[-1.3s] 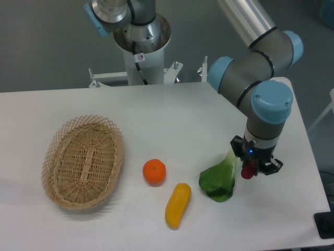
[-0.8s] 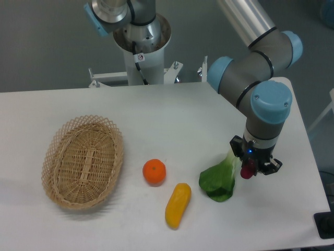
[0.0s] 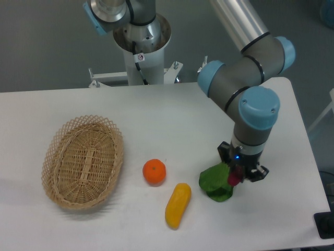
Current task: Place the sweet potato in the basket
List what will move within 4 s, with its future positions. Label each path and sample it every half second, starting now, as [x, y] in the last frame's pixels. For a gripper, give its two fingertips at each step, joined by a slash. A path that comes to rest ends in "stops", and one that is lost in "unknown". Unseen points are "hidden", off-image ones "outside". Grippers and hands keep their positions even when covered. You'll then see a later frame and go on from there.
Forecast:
purple sweet potato: [237, 173] [202, 186] [158, 185] [117, 173] [95, 165] [86, 161] stops
gripper: [242, 178]/[235, 173] [206, 193]/[200, 189] [161, 198]/[156, 192] [117, 178]/[113, 172] [90, 171]/[86, 165] [91, 173]/[79, 155] [114, 173]/[96, 151] [191, 158]/[170, 138] [246, 148]/[224, 128]

